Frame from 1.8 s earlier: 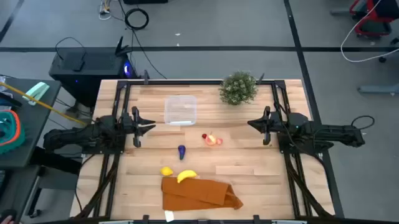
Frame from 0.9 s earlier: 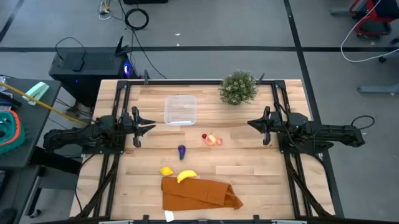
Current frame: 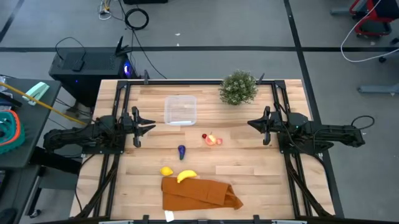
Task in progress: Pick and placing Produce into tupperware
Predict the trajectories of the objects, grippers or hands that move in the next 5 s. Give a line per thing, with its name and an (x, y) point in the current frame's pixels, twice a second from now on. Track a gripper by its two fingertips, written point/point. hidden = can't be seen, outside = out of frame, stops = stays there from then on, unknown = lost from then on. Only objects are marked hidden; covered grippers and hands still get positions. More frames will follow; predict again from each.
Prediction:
robot's left gripper: (156, 122)/(156, 126) (156, 122)/(156, 126) (156, 122)/(156, 125) (156, 122)/(156, 125) (156, 122)/(156, 125) (156, 122)/(156, 126) (156, 122)/(156, 125) (155, 121)/(155, 124) (154, 117)/(154, 119) (153, 115)/(153, 115) (151, 110)/(150, 111)

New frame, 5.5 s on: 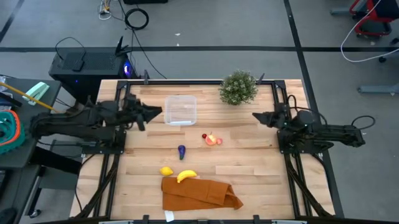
robot's left gripper: (163, 108)/(164, 111) (175, 111)/(177, 114) (171, 117)/(172, 121) (156, 133)/(157, 138) (153, 134)/(154, 139) stops
robot's right gripper: (253, 113)/(253, 113) (252, 104)/(251, 101) (223, 116)/(223, 112) (215, 139)/(214, 133) (214, 152)/(213, 140) (215, 147)/(213, 134) (219, 139)/(219, 128) (221, 145)/(221, 135) stops

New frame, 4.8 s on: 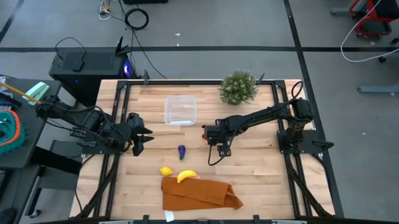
robot's right gripper: (219, 147)/(218, 136) (219, 148)/(219, 137) (219, 147)/(219, 138) (219, 145)/(219, 138) (220, 144)/(220, 138) (222, 141)/(222, 136) (231, 137)/(231, 131) (220, 134)/(221, 128) (201, 119)/(201, 114) (195, 120)/(195, 114) (189, 116)/(189, 110)

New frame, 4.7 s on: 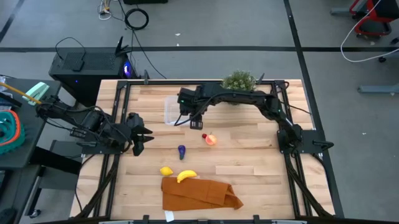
robot's right gripper: (192, 119)/(192, 113) (184, 113)/(185, 108) (183, 112)/(183, 106) (185, 115)/(185, 110) (188, 118)/(189, 113) (188, 119)/(188, 114) (188, 120)/(188, 115) (188, 121)/(189, 115) (188, 118)/(189, 111) (195, 116)/(196, 109) (199, 134)/(199, 127)

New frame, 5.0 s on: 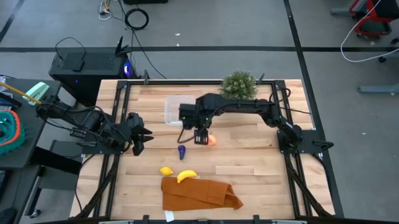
robot's right gripper: (199, 134)/(199, 127) (204, 139)/(206, 132) (220, 138)/(222, 132) (215, 142)/(216, 131) (211, 143)/(211, 130) (212, 146)/(209, 133) (214, 148)/(211, 133) (213, 147)/(210, 132) (212, 148)/(210, 134) stops

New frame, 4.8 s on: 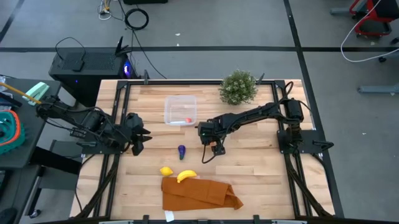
pink and yellow peach: (211, 140) hidden hidden hidden hidden (205, 125) (199, 121) (190, 116) hidden hidden hidden
robot's right gripper: (212, 148)/(210, 135) (212, 147)/(210, 136) (212, 146)/(210, 137) (212, 145)/(210, 136) (208, 140)/(207, 129) (210, 136)/(209, 126) (201, 134)/(200, 124) (192, 122)/(195, 114) (179, 110)/(186, 105) (181, 106)/(189, 102) (184, 112)/(191, 107)

